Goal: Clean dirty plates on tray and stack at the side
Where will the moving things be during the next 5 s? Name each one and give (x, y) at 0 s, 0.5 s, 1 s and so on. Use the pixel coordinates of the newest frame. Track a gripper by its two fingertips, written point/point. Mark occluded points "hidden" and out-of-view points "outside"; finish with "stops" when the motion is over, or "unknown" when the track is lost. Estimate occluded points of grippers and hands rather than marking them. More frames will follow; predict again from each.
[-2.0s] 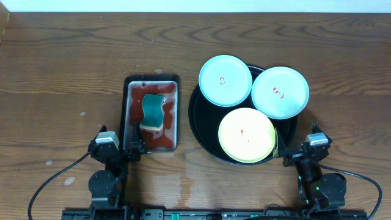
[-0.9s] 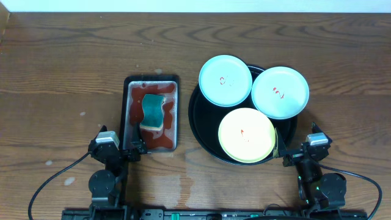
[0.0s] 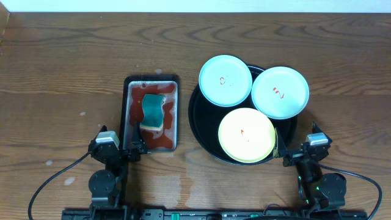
robot's left gripper: (106, 126)/(136, 124) (107, 127)/(136, 123) (109, 134)/(138, 128) (113, 139)/(143, 132) (116, 152)/(145, 140) (106, 119)/(138, 108) (114, 105)/(145, 98) (130, 104)/(159, 102) (139, 112)/(163, 111) (144, 112)/(161, 111) (145, 112)/(160, 111)
robot's right gripper: (277, 129)/(310, 123) (276, 128)/(309, 121) (275, 128)/(308, 121) (273, 122)/(304, 115) (267, 124)/(297, 116) (265, 125)/(294, 120) (264, 126)/(292, 122) stops

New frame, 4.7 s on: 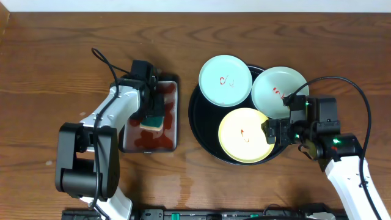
robot's left gripper: (145, 112)/(160, 111) (144, 112)/(160, 111) (142, 106)/(159, 105) (147, 112)/(159, 111) (150, 113)/(157, 112) (144, 109)/(161, 108) (144, 108)/(159, 106) (152, 115)/(156, 115) (153, 114)/(154, 114) (148, 103)/(150, 103) (149, 106)/(150, 105)

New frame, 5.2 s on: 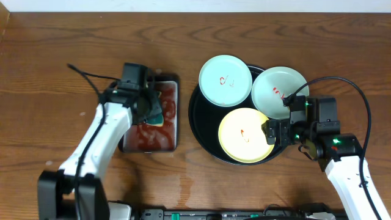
green and yellow sponge: (154, 109) (165, 116) (170, 119) (167, 118) (164, 116) (160, 114) (159, 99) (156, 97) (158, 101) stops
rectangular pan of reddish liquid: (150, 114) (153, 114) (155, 114) (157, 114) (159, 114) stops
robot's left gripper: (153, 111)/(154, 110) (168, 121)/(169, 121) (175, 122)/(177, 121) (178, 121)/(179, 121) (165, 109)/(167, 108) (157, 116)/(158, 116) (160, 101)/(161, 101) (156, 99)/(157, 99) (158, 102)/(159, 102) stops
robot's right gripper: (263, 127)/(291, 123) (263, 127)/(291, 123) (263, 127)/(291, 123) (263, 128)/(291, 124) (263, 128)/(291, 124) (263, 128)/(291, 125) (263, 128)/(291, 124) (263, 125)/(291, 122) (259, 130)/(286, 128) (264, 134)/(273, 133) (267, 133)/(267, 133)

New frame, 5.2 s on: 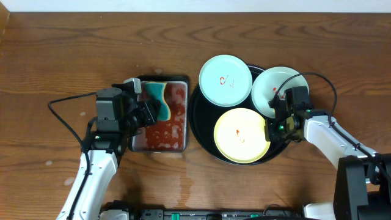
green and yellow sponge: (158, 101) (157, 102) (156, 107) (167, 112) (202, 112) (241, 134) (247, 133) (243, 129) (238, 124) (242, 128) (246, 131)
robot's left gripper: (158, 103)/(159, 103) (158, 103)/(159, 103) (153, 112)/(154, 111) (159, 109)/(161, 108) (210, 110)/(212, 110) (241, 137)/(242, 137) (248, 136)/(249, 136) (237, 129)/(238, 129) (223, 128)/(224, 128) (227, 117)/(228, 117) (244, 134)/(245, 134)

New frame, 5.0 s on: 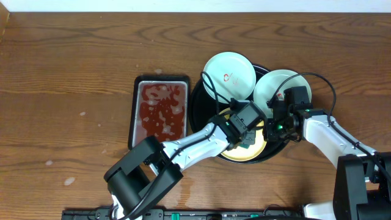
green and yellow sponge: (246, 131) (223, 121) (200, 112) (177, 103) (171, 108) (165, 113) stops
yellow plate: (239, 134) (239, 134) (238, 133) (238, 133) (238, 133) (238, 133) (237, 133) (235, 133) (238, 128) (243, 117) (241, 113)
robot's left gripper: (244, 134)/(245, 134) (222, 127)/(223, 127) (211, 119)/(212, 119) (168, 102)/(170, 102) (155, 108)/(156, 108) (155, 114)/(172, 113) (147, 114)/(171, 112) (145, 123)/(169, 121) stops
robot's right gripper: (265, 134)/(265, 134) (264, 134)/(264, 134) (264, 134)/(264, 134) (264, 134)/(264, 134) (264, 134)/(264, 134) (264, 134)/(264, 134) (263, 133)/(263, 133) (258, 133)/(258, 133) (267, 118)/(267, 118) (270, 109)/(270, 109) (262, 103)/(262, 103)

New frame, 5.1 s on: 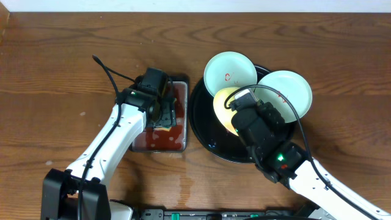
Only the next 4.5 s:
yellow plate: (241, 112) (240, 98) (272, 96) (305, 96) (340, 103) (343, 114) (338, 114) (334, 113) stops
robot's right gripper: (260, 101)/(260, 101) (260, 92)/(260, 92) (264, 95)/(264, 95) (312, 98)/(312, 98) (359, 127)/(359, 127) (359, 142)/(359, 142) (343, 110)/(350, 124) (308, 95)/(322, 103) (309, 103)/(312, 105) (303, 106)/(303, 106)

